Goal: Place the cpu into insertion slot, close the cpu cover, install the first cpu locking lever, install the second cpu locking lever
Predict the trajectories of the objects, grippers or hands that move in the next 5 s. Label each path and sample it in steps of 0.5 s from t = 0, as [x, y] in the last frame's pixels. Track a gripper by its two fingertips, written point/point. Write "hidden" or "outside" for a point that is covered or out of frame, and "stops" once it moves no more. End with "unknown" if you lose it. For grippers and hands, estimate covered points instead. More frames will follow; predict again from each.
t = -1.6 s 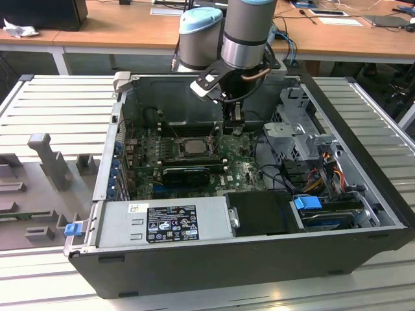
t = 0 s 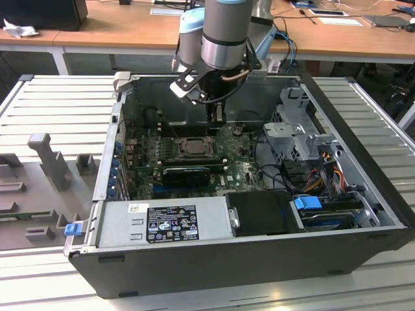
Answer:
metal CPU locking lever: [211, 144] [209, 145] [207, 145] [205, 146] [203, 146] [202, 147] [201, 148] [200, 150] [198, 151] stops
gripper: [213, 135]/[213, 135] [209, 139]/[209, 139] [204, 141]/[204, 140] [200, 141]/[200, 141] [198, 142]/[198, 142] [198, 142]/[198, 142] [195, 143]/[195, 143] [193, 145]/[193, 144] [190, 147]/[190, 147] stops

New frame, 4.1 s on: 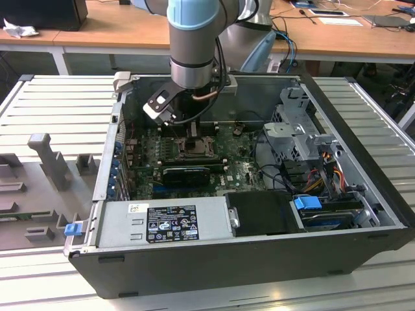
gripper: [190, 147]/[190, 147] [191, 148]/[191, 148] [192, 148]/[192, 148] [192, 145]/[192, 145] [191, 144]/[191, 144] [190, 146]/[190, 146] [193, 147]/[192, 147] [194, 143]/[193, 143] [195, 143]/[195, 143] stops

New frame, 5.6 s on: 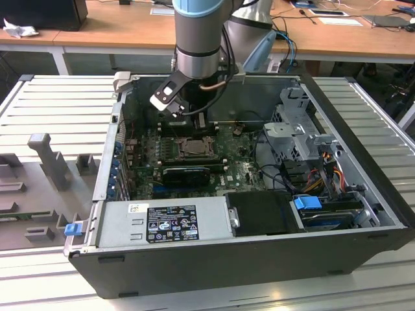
gripper: [198, 139]/[198, 138] [198, 136]/[198, 136] [198, 134]/[198, 133] [198, 129]/[198, 129] [199, 123]/[199, 123] [199, 122]/[198, 121] [198, 123]/[198, 123] stops

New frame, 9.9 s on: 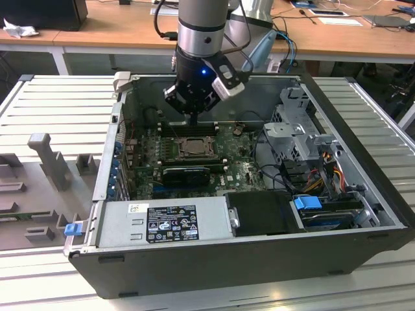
gripper: [192, 126]/[192, 126] [192, 126]/[192, 126] [193, 126]/[192, 126] [192, 127]/[192, 127] [193, 127]/[193, 127] [193, 128]/[193, 128] [190, 128]/[190, 128] [182, 128]/[182, 128] [178, 128]/[178, 128] [172, 128]/[172, 128] [166, 128]/[166, 128]

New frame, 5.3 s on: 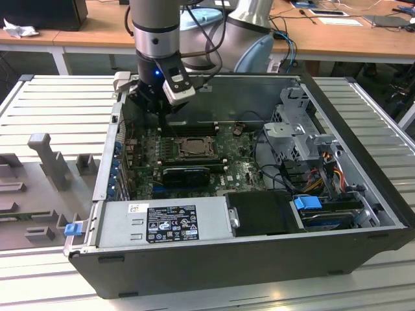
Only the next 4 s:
metal CPU locking lever: [174, 132] [174, 131] [175, 131] [175, 131] [176, 131] [178, 130] [179, 130] [182, 130] [187, 131]
gripper: [163, 127]/[163, 126] [160, 125]/[160, 125] [160, 123]/[160, 123] [164, 122]/[164, 122] [170, 122]/[169, 122] [173, 122]/[173, 122] [175, 122]/[175, 122] [177, 123]/[177, 123] [180, 123]/[180, 123]

